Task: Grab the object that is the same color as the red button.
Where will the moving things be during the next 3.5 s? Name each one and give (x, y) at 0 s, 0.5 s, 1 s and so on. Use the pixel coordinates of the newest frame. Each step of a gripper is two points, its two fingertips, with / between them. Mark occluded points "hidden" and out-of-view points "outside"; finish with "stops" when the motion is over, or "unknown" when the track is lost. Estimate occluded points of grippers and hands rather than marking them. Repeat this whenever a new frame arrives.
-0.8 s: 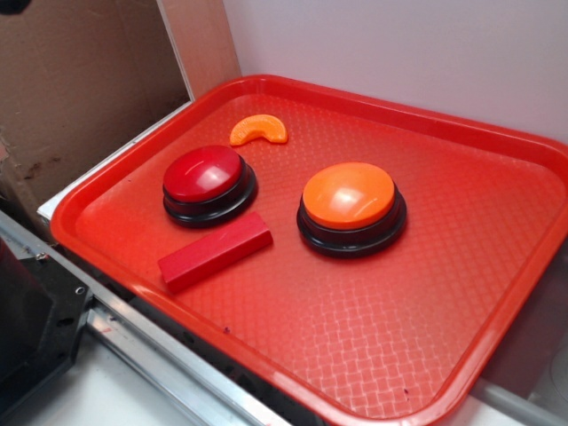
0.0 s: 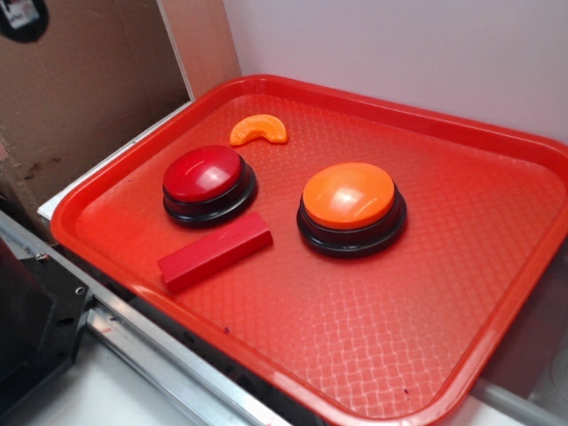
red rectangular block: (216, 252) (216, 252) (216, 252) (215, 252) (213, 233) (210, 187) (206, 141) (203, 105)
robot's right gripper: outside/(34, 33) (46, 85)/(89, 108) (111, 181)/(159, 204) (172, 243)/(221, 265) (185, 271)/(228, 292) (178, 276)/(213, 292) (179, 206)/(215, 227) (162, 101)/(202, 113)

